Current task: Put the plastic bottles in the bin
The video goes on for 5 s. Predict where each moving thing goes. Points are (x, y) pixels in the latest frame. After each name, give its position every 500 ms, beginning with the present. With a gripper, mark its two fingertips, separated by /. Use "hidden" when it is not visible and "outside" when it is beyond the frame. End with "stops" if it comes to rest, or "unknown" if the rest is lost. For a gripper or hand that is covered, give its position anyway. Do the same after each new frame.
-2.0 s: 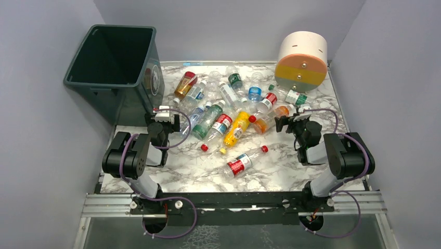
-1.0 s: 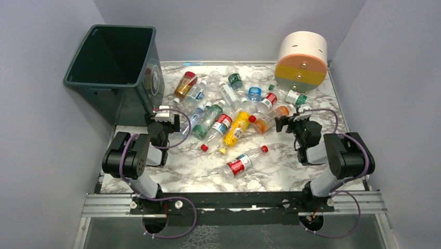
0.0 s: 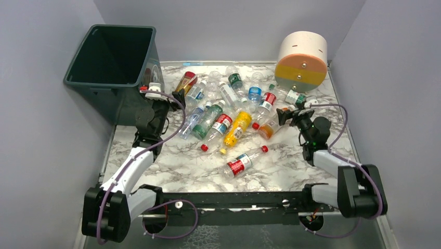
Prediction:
left gripper: (156, 92)/(183, 89) (182, 72)/(198, 83) (205, 91)/(223, 110) (247, 119)/(254, 142) (254, 138)/(245, 160) (259, 140)/(244, 160) (263, 145)/(248, 162) (265, 152)/(249, 169) (264, 154)/(248, 169) stops
right gripper: (277, 109)/(281, 125) (283, 91)/(289, 109) (284, 100)/(291, 113) (279, 104)/(289, 116) (282, 106)/(294, 117) (281, 114)/(294, 125) (275, 120)/(290, 129) (272, 125)/(288, 134) stops

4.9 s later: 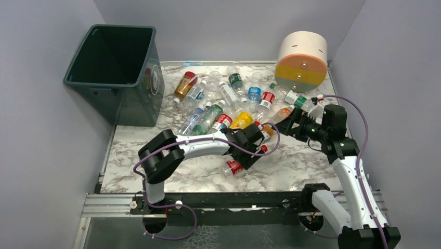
clear bottle with red label and red cap: (243, 162) (241, 160) (243, 148) (238, 106) (217, 63) (189, 35) (158, 21) (128, 33) (123, 41) (134, 72) hidden
left gripper: (261, 155)/(246, 169) (260, 154)/(245, 167) (261, 141)/(246, 156) (253, 97)/(240, 115) (228, 51)/(221, 75) (196, 18)/(194, 45) (161, 1)/(164, 27) (125, 9)/(136, 37) (118, 16)/(131, 44) (121, 19)/(132, 44) (126, 22)/(143, 50)
right gripper: (272, 127)/(288, 136) (272, 127)/(288, 136) (271, 128)/(288, 137) (271, 129)/(288, 137) (270, 130)/(287, 138) (269, 132)/(287, 141) (269, 136)/(287, 144) (268, 138)/(286, 146) stops

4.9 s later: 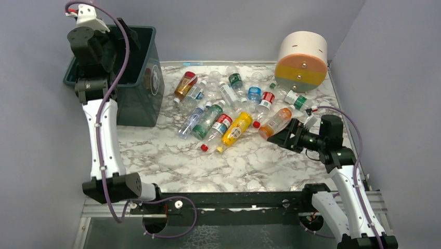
left gripper: (121, 19)/(139, 47) (161, 44)/(171, 70) (202, 69)/(203, 94) (242, 94)/(235, 118) (245, 105)/(236, 126) (248, 115)/(238, 135) (251, 126)/(239, 144) (251, 129)/(240, 145) (250, 131)/(240, 145) (249, 130)/(239, 144) (250, 124)/(239, 140)

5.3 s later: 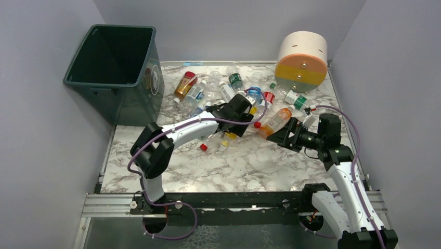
yellow juice bottle: (240, 124) (242, 118) (244, 108) (246, 93) (241, 76) (214, 57) (178, 37) (143, 25) (124, 28) (125, 40) (135, 71)
left gripper: (252, 118)/(240, 136) (252, 111)/(241, 132) (255, 102)/(244, 124) (256, 87)/(245, 110) (251, 69)/(241, 93) (223, 49)/(217, 75) (183, 27)/(183, 56) (144, 11)/(150, 41) (124, 12)/(135, 42) (125, 26)/(135, 54) (124, 26)/(136, 54)

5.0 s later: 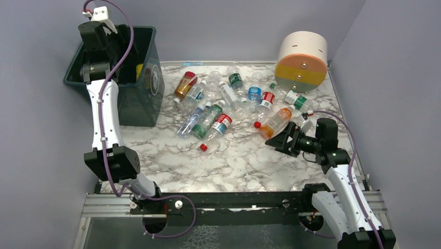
yellow juice bottle: (136, 73) (128, 81) hidden (133, 85) stops
left gripper: (124, 25)/(136, 54) (138, 26)/(156, 51) (188, 49)/(206, 70) (225, 93)/(231, 116) (229, 111)/(234, 133) (229, 114)/(233, 135) (228, 116)/(230, 138) (228, 124)/(230, 145) (232, 121)/(233, 143) (234, 102)/(235, 125) (237, 103)/(229, 127)
right gripper: (265, 143)/(280, 151) (265, 143)/(280, 151) (264, 143)/(277, 151) (264, 144)/(274, 152) (263, 144)/(274, 153) (266, 140)/(276, 149) (268, 132)/(278, 142) (268, 134)/(278, 143) (268, 136)/(279, 146) (270, 138)/(283, 146) (271, 151)/(284, 159)

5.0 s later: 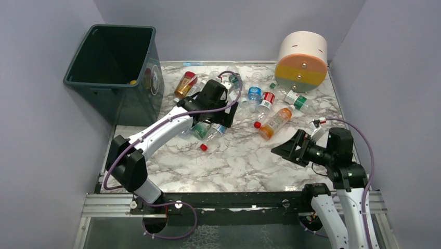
clear bottle with red and blue label: (218, 129) (218, 129) (219, 129) (220, 129) (220, 129) (220, 129) (220, 129) (222, 122) (226, 109) (227, 95) (220, 80)
left gripper: (237, 102)/(229, 127) (238, 108)/(229, 130) (238, 113)/(228, 134) (239, 115)/(229, 135) (239, 116)/(229, 135) (238, 117)/(228, 135) (236, 117)/(227, 135) (239, 109)/(229, 128) (243, 93)/(233, 115) (245, 76)/(235, 100) (235, 58)/(227, 85)
right gripper: (271, 151)/(285, 159) (269, 154)/(283, 162) (269, 156)/(283, 164) (268, 157)/(283, 165) (268, 158)/(282, 166) stops

